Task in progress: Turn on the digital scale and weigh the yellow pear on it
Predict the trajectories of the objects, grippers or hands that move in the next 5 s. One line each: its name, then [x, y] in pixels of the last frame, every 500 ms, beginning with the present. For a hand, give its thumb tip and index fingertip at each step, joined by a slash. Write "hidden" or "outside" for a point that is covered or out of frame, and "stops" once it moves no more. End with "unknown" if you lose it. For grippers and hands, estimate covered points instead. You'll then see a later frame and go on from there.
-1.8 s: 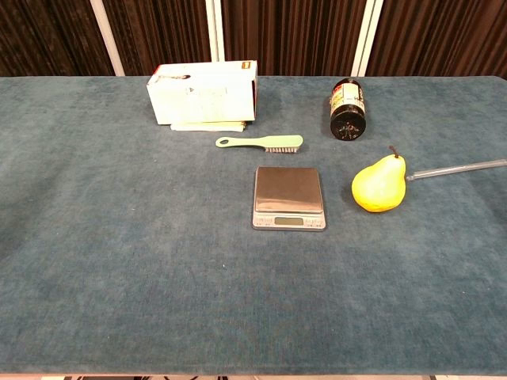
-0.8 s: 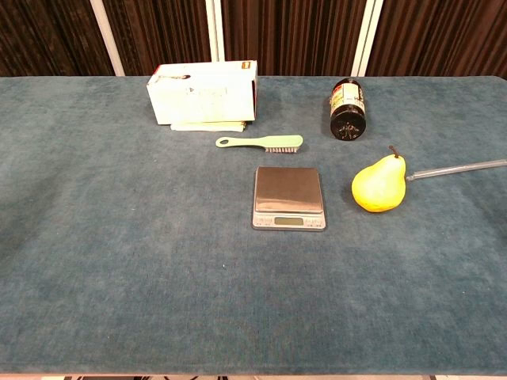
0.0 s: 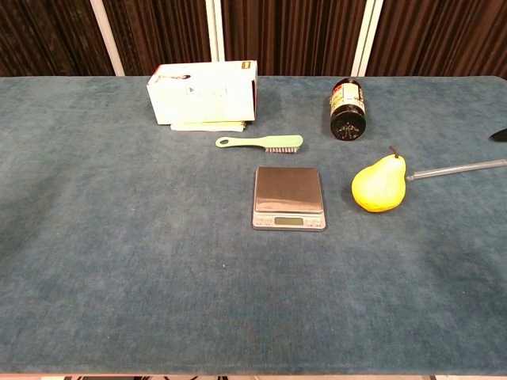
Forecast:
five-fingered robot hand: [505, 180]/[490, 138] [442, 227]/[375, 187] [383, 222]/[330, 189] [334, 219]/[293, 191] [307, 224]/[272, 196] [291, 233]/[255, 206] [279, 234]/[243, 208] [284, 239]/[250, 214] [288, 241]/[255, 217] [291, 243]/[258, 218] [291, 246]/[258, 219]

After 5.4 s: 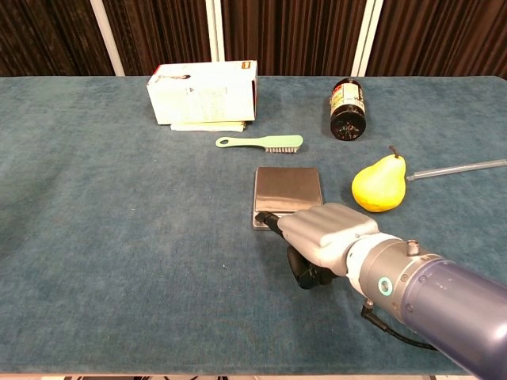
yellow pear: [379, 184] [379, 184] [379, 184] [379, 184] [379, 184] [379, 184] [379, 184] [379, 184] [375, 186] [365, 161] [312, 147]
five-fingered robot hand: [292, 249]/[258, 219] [290, 244]/[257, 217] [287, 225]/[256, 183] [312, 184]/[291, 119] [379, 123]/[381, 54] [398, 147]/[402, 90] [381, 184]/[385, 129] [370, 192]/[376, 140] [359, 195]/[368, 142] [349, 171]/[356, 116] [296, 161]/[297, 100]

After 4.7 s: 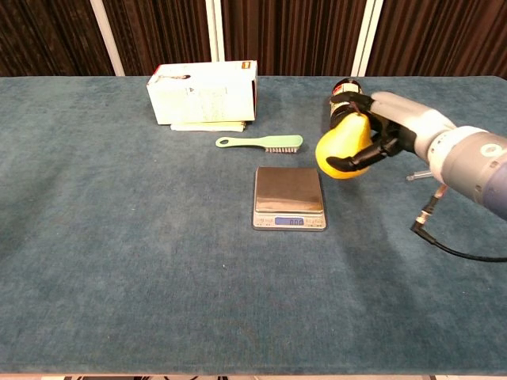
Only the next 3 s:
yellow pear: [344, 147] [291, 146] [287, 163] [283, 169] stops
five-fingered robot hand: [329, 160]/[332, 100] [274, 161]/[274, 100] [269, 179]/[269, 119] [269, 183]/[266, 120] [304, 156]/[297, 81] [411, 116]/[398, 21] outside

